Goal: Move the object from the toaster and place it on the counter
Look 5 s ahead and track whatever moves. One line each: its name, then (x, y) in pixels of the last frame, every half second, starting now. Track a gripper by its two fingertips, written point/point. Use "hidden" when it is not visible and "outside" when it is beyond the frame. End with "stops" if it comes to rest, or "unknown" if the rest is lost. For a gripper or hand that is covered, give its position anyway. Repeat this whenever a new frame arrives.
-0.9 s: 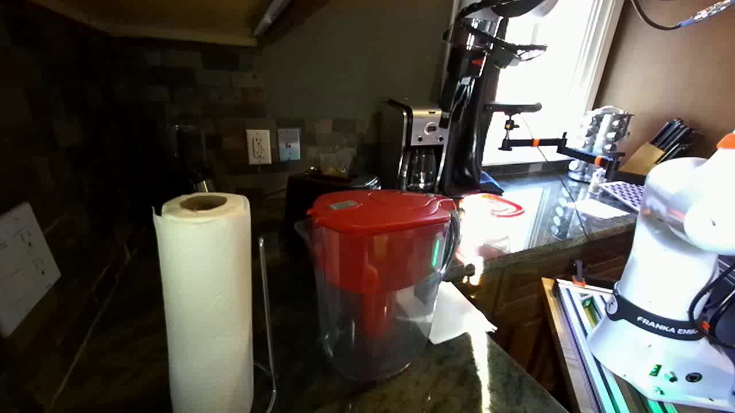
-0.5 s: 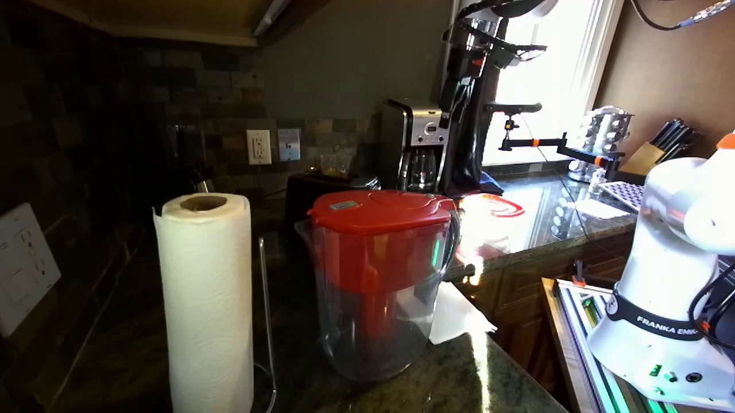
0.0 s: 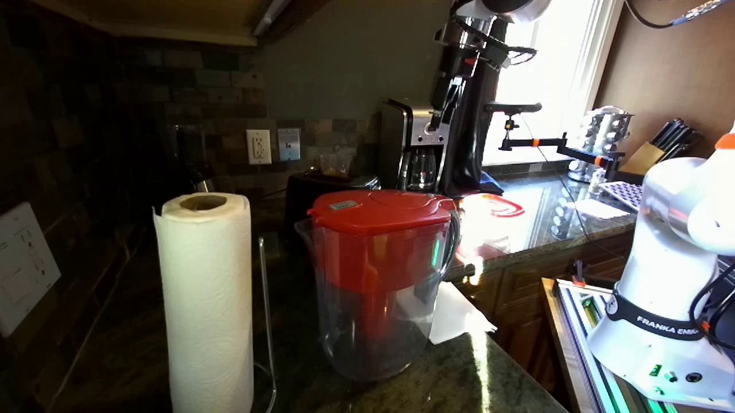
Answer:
clear bag of colorful candy: (335, 174) (335, 174) (335, 174) (335, 174) (335, 174) (335, 174) (335, 174) (339, 169) (343, 150) (376, 145) (409, 140)
gripper: (445, 124)/(435, 127) (413, 126)/(401, 129) (383, 133)/(369, 138) (361, 146)/(345, 150) (345, 148)/(327, 151) (334, 155)/(321, 157) (327, 158)/(325, 158) (331, 151)/(331, 152) (336, 126)/(336, 126) (354, 103)/(354, 103) (386, 108)/(385, 108)

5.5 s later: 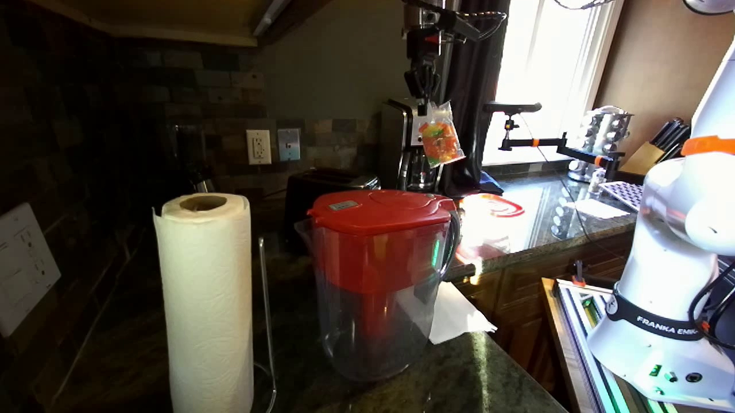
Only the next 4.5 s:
clear bag of colorful candy: (440, 135) (449, 160) (452, 184) (448, 200) hidden hidden hidden hidden hidden hidden
gripper: (423, 116)/(423, 116) (439, 141)/(439, 141) (439, 167)/(439, 167) (433, 188)/(433, 188) (424, 201)/(424, 201) (425, 203)/(415, 205) (428, 193)/(407, 196) (427, 176)/(407, 178) (438, 158)/(425, 162) (438, 145)/(430, 149)

